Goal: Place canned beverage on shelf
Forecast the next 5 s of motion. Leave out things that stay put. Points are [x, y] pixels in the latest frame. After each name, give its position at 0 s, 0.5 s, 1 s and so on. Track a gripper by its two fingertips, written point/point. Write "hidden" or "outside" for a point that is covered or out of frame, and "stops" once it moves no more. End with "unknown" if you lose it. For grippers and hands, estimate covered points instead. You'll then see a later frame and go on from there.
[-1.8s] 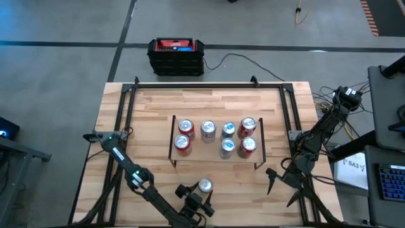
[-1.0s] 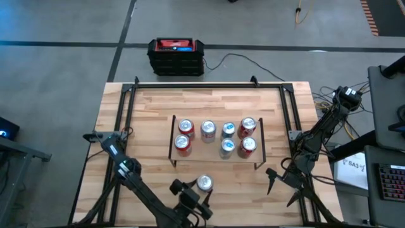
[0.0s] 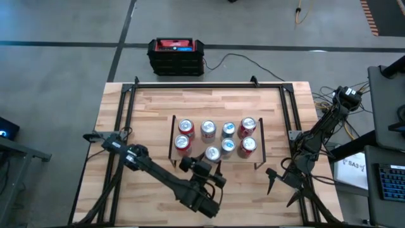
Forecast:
robot's left gripper: [206, 152]/[220, 160] [206, 151]/[220, 158] [204, 148]/[218, 156] [204, 146]/[217, 152] [203, 146]/[217, 151] [203, 145]/[217, 151] [201, 146]/[219, 152] [200, 152]/[217, 158] [199, 161]/[217, 167] [202, 163]/[215, 168] [209, 163]/[218, 166]

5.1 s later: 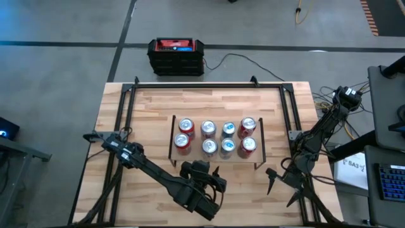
robot's left gripper: [210, 163]/[218, 166] [212, 160]/[218, 163] [211, 157]/[216, 160] [210, 155]/[215, 157] [206, 167]/[211, 170] [201, 175]/[205, 179] [210, 186]/[214, 191] [226, 192]/[229, 199] [239, 202]/[242, 209] [242, 205]/[245, 212] [227, 189]/[229, 195]

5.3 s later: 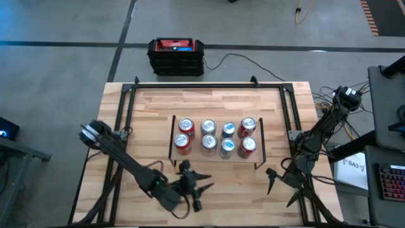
robot's left gripper: [213, 178]/[215, 184] [189, 158]/[191, 163] [173, 146]/[174, 151] [165, 144]/[165, 149] [162, 143]/[162, 147] [160, 142]/[159, 147] [157, 141]/[157, 146] stops
robot's right gripper: [286, 208]/[268, 196] [286, 208]/[268, 196] [286, 208]/[268, 196] [286, 208]/[268, 196] [286, 208]/[268, 196] [286, 208]/[268, 196] [286, 208]/[268, 196] [286, 208]/[268, 196] [286, 208]/[268, 196] [287, 207]/[268, 195] [299, 197]/[279, 185]

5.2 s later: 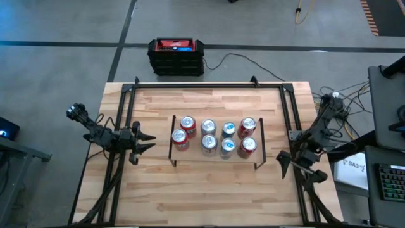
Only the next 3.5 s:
robot's right gripper: [298, 194]/[279, 182] [270, 170]/[259, 153] [266, 164]/[256, 147] [261, 156]/[254, 139] [261, 157]/[254, 140] stops

